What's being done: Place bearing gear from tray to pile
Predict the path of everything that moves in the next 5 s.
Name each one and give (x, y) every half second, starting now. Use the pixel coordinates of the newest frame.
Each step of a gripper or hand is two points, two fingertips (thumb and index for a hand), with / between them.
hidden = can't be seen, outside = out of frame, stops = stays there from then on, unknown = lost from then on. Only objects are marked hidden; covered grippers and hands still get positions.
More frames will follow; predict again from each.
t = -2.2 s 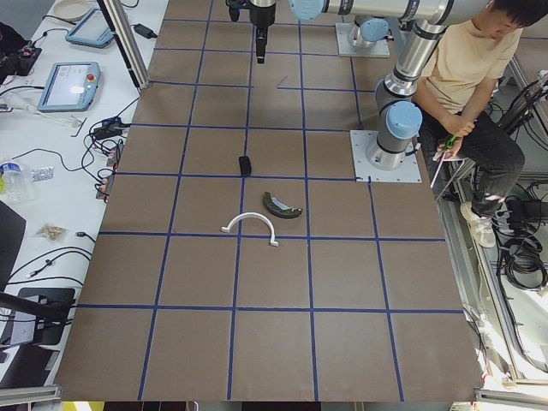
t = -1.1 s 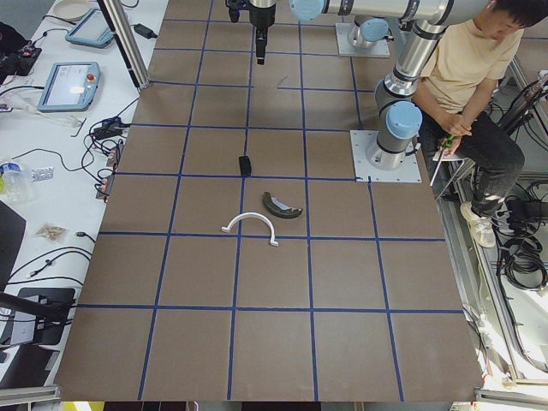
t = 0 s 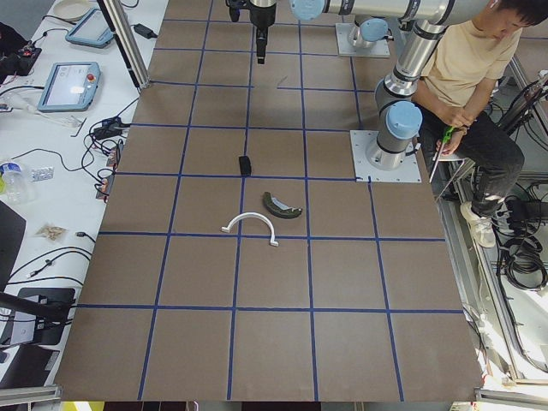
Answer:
hand on the left: (469, 117)/(469, 124) (469, 115)/(468, 122) (468, 113)/(467, 119) (465, 111)/(466, 118) (463, 109)/(465, 117) (458, 109)/(462, 118) (454, 110)/(456, 120) (451, 114)/(451, 125) (450, 117)/(448, 129) (449, 119)/(446, 132) (447, 121)/(444, 134)
hand on the right: (446, 140)/(442, 152) (447, 138)/(442, 151) (447, 137)/(443, 150) (449, 138)/(444, 150) (450, 138)/(446, 151) (451, 139)/(447, 151) (453, 139)/(449, 151) (455, 139)/(452, 152) (456, 137)/(453, 150) (456, 135)/(453, 147) (456, 132)/(452, 143)

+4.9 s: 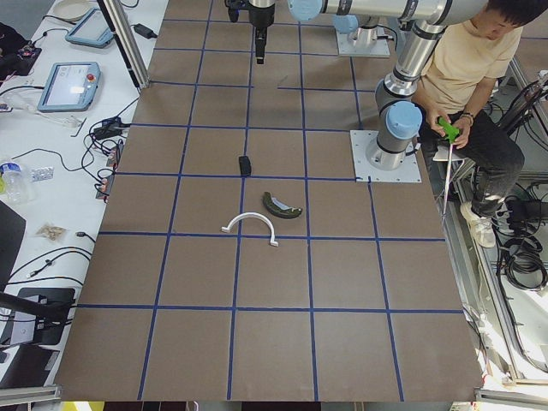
small black bearing gear: hidden hidden hidden hidden hidden hidden hidden (256, 75) (259, 88) (263, 100) (263, 101)
hand on the left: (448, 122)/(444, 134) (445, 120)/(443, 133) (442, 119)/(441, 131) (445, 120)/(445, 132) (446, 122)/(446, 134) (447, 123)/(448, 135) (457, 120)/(459, 131) (467, 118)/(468, 128) (474, 115)/(474, 124) (482, 112)/(480, 121) (485, 108)/(482, 116)
hand on the right: (456, 133)/(453, 144) (453, 129)/(448, 139) (451, 126)/(445, 135) (452, 126)/(447, 136) (452, 127)/(448, 138) (453, 126)/(449, 137) (458, 120)/(454, 131) (464, 114)/(460, 124) (471, 108)/(466, 118) (477, 102)/(471, 112) (481, 98)/(475, 108)
robot's right gripper: outside outside outside outside (248, 0)/outside (253, 26)/(254, 24) (253, 57)/(256, 54) (257, 84)/(260, 81) (261, 99)/(263, 96) (257, 95)/(263, 89) (249, 63)/(257, 53)

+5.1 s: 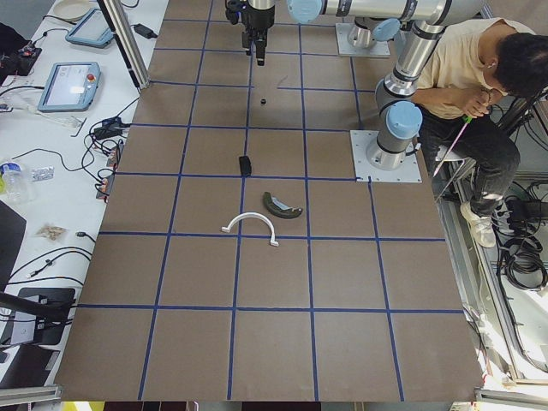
small black bearing gear: (263, 101) (263, 101) (263, 101) hidden hidden hidden hidden (254, 106) (254, 126) (254, 146) (261, 160)
robot's left gripper: (261, 66)/(262, 48) (259, 88)/(260, 71) (259, 113)/(259, 97) (264, 111)/(263, 96) (264, 111)/(263, 96) (262, 111)/(261, 99) (261, 108)/(260, 104) (251, 106)/(251, 101) (247, 124)/(248, 118) (253, 148)/(254, 143) (264, 168)/(266, 162)
robot's right gripper: (248, 56)/(256, 46) (246, 14)/(249, 4) outside outside outside outside outside outside stops

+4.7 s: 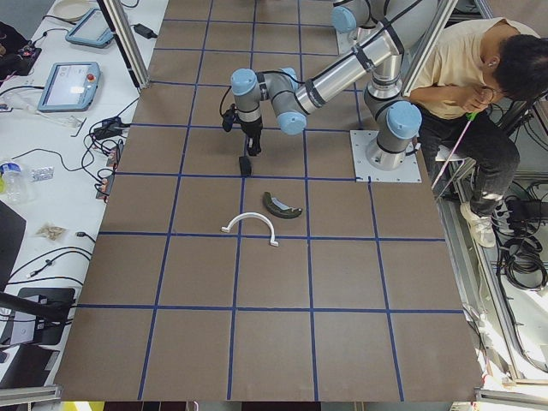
small black bearing gear: (254, 152) (264, 164) (268, 169) stops
robot's left gripper: (257, 157)/(258, 151) (265, 169)/(267, 163) (262, 171)/(266, 153) (258, 159)/(263, 142) (259, 120)/(263, 103) (264, 83)/(268, 66) (271, 71)/(273, 54) (265, 63)/(267, 46) (257, 64)/(259, 47) (258, 67)/(260, 50) (260, 87)/(261, 71)
robot's right gripper: outside outside outside outside (262, 21)/(263, 19) (267, 57)/(269, 54) (269, 80)/(271, 77) (270, 95)/(272, 93) (262, 92)/(267, 86) (258, 64)/(262, 55) (262, 29)/(265, 20)

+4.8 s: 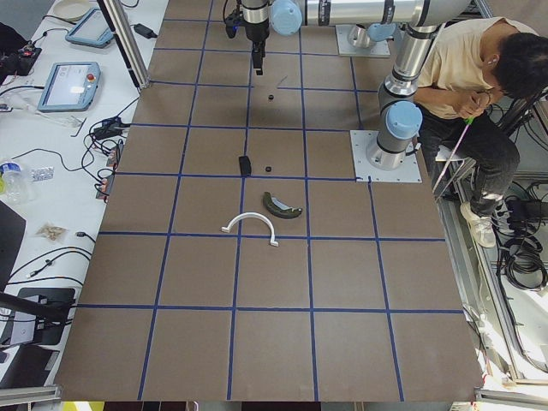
small black bearing gear: (271, 97) (271, 97) (271, 97) (271, 97) (271, 97) (271, 97) (267, 110) (263, 126) (261, 144) (265, 168) (267, 177)
hand on the left: (480, 104)/(478, 112) (478, 107)/(476, 116) (472, 117)/(470, 126) (457, 137)/(455, 146) (443, 158)/(439, 166) (440, 161)/(437, 170) (441, 159)/(436, 168) (443, 157)/(436, 165) (444, 156)/(436, 164) (444, 156)/(436, 164) (449, 157)/(442, 165)
hand on the right: (482, 97)/(476, 108) (481, 101)/(477, 114) (481, 107)/(478, 121) (484, 115)/(482, 128) (487, 123)/(485, 134) (490, 124)/(488, 135) (490, 124)/(488, 135) (488, 124)/(487, 135) (488, 124)/(487, 135) (489, 125)/(488, 136) (484, 125)/(485, 135)
robot's left gripper: (260, 76)/(262, 59) (260, 102)/(260, 87) (266, 99)/(266, 85) (272, 101)/(272, 87) (271, 103)/(272, 90) (272, 103)/(272, 97) (264, 97)/(264, 93) (256, 115)/(257, 111) (261, 153)/(262, 149) (266, 178)/(267, 173) (268, 178)/(269, 173)
robot's right gripper: (259, 41)/(262, 32) (269, 11)/(271, 2) outside stops

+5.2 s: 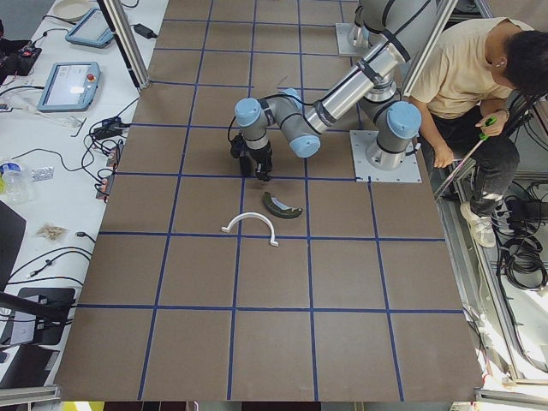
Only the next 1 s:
hand on the right: (480, 124)/(483, 134) (469, 111)/(471, 121) (459, 98)/(459, 108)
robot's left gripper: (267, 181)/(270, 168) (252, 158)/(258, 140) (247, 95)/(250, 79)

